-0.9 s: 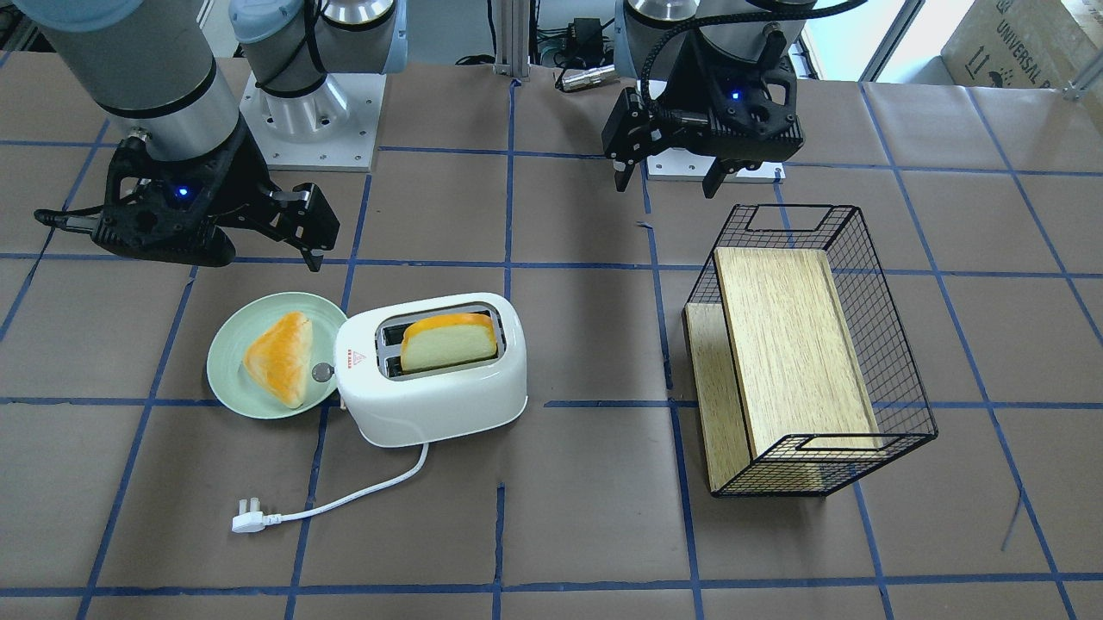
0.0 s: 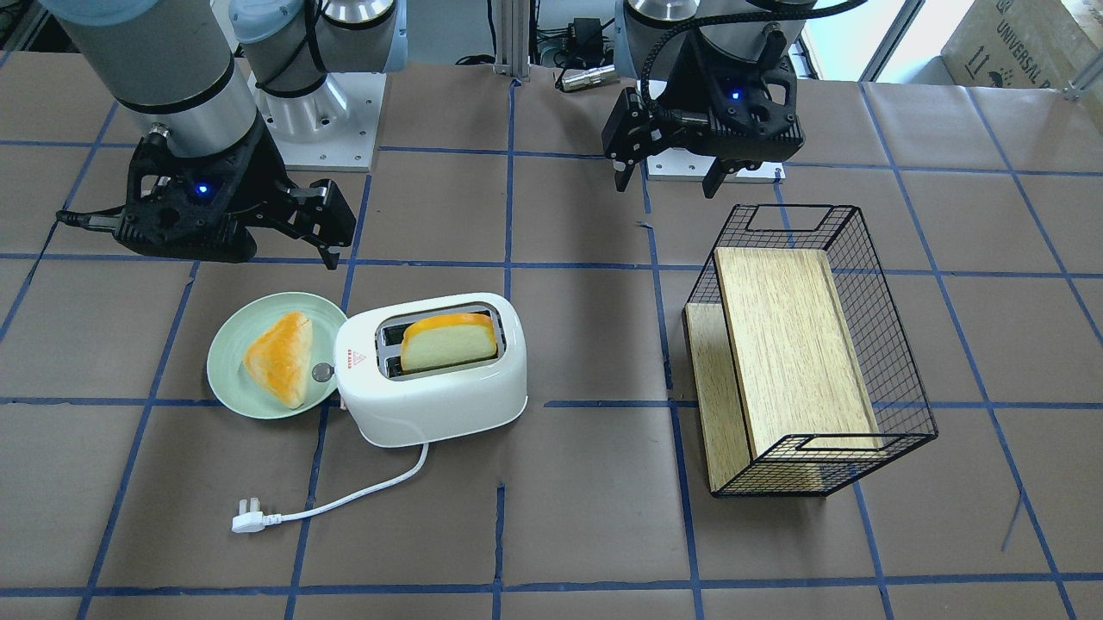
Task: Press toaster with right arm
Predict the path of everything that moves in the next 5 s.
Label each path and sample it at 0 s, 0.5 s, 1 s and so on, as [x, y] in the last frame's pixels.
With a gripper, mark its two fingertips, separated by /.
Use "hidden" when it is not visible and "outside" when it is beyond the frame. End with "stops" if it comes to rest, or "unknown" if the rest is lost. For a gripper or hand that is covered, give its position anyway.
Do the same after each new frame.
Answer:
left gripper: [238, 262]/[333, 269] [231, 266]/[307, 274] [225, 269]/[282, 279] [226, 290]/[265, 298] [245, 348]/[271, 349] [265, 372]/[284, 369] [285, 381]/[301, 376] [297, 386]/[313, 381] [303, 394]/[318, 388] [308, 402]/[322, 397] [310, 407]/[324, 402]

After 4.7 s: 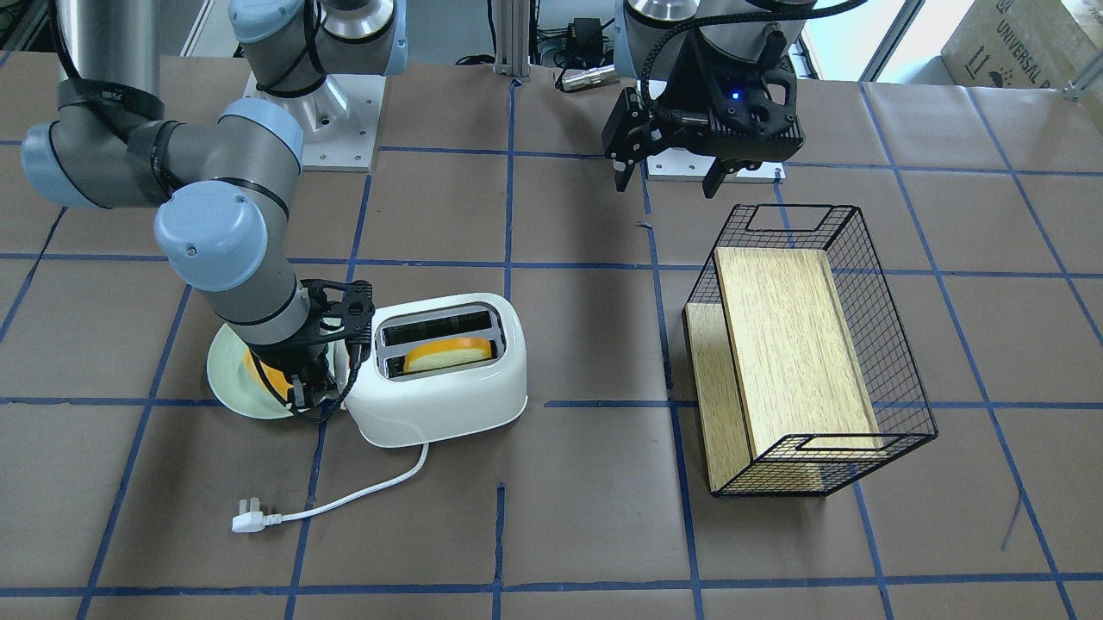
left gripper: [310, 406]/[324, 401] [310, 408]/[324, 403] [310, 409]/[324, 404] [294, 393]/[310, 388] [265, 363]/[289, 358] [233, 327]/[284, 327] [200, 292]/[280, 296] [196, 273]/[286, 278] [199, 259]/[296, 264] [202, 249]/[302, 253] [204, 245]/[304, 249]

